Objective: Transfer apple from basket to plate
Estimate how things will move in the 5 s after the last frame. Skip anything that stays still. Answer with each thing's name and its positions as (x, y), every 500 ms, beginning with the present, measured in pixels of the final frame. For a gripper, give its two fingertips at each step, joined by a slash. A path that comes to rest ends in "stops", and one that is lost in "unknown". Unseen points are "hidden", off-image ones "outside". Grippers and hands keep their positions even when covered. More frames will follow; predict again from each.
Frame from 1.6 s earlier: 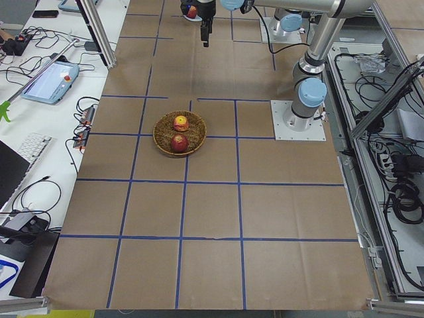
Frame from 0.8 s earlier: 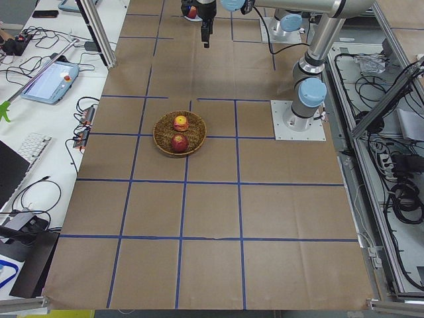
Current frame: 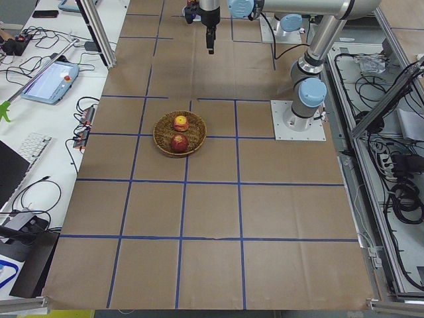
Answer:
red-yellow apple: (181, 123) (181, 123) (181, 123) (181, 123) (181, 123) (181, 123) (181, 124) (181, 124) (182, 104) (184, 85) (186, 76)
right gripper: (211, 54)/(211, 48) (204, 66)/(204, 60) (197, 79)/(197, 72) (188, 92)/(189, 86) (177, 109)/(177, 102) (170, 122)/(171, 114) (174, 126)/(175, 118) (178, 129)/(178, 121) (180, 109)/(181, 102) (182, 89)/(183, 82) (184, 80)/(185, 74)

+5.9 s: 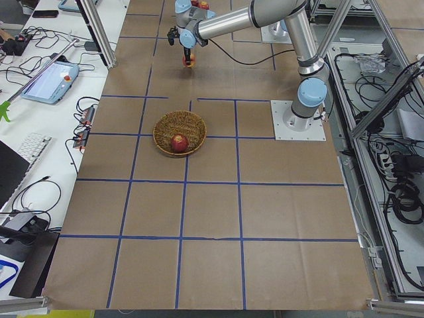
right gripper: (188, 65)/(189, 59) (189, 67)/(189, 60) (189, 62)/(189, 56) (188, 57)/(189, 51) (188, 52)/(189, 46) (194, 52)/(194, 46) (200, 53)/(200, 47) (204, 54)/(204, 48) (206, 55)/(206, 49) stops
left gripper: outside outside outside outside outside outside outside (191, 45)/(192, 39) (190, 57)/(190, 50) (188, 68)/(189, 60) (185, 66)/(185, 59)

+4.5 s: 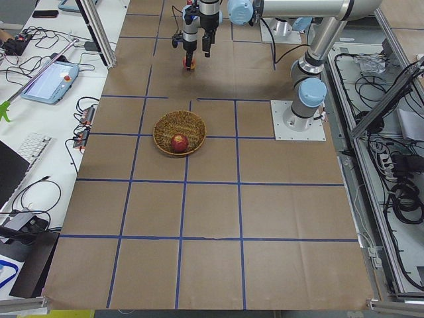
red-yellow apple: (189, 63) (186, 61) (186, 36) (186, 8) hidden hidden hidden hidden hidden hidden hidden
left gripper: (188, 69)/(189, 61) (185, 66)/(185, 59) (185, 40)/(186, 34) (186, 12)/(187, 6) outside outside outside outside outside outside outside

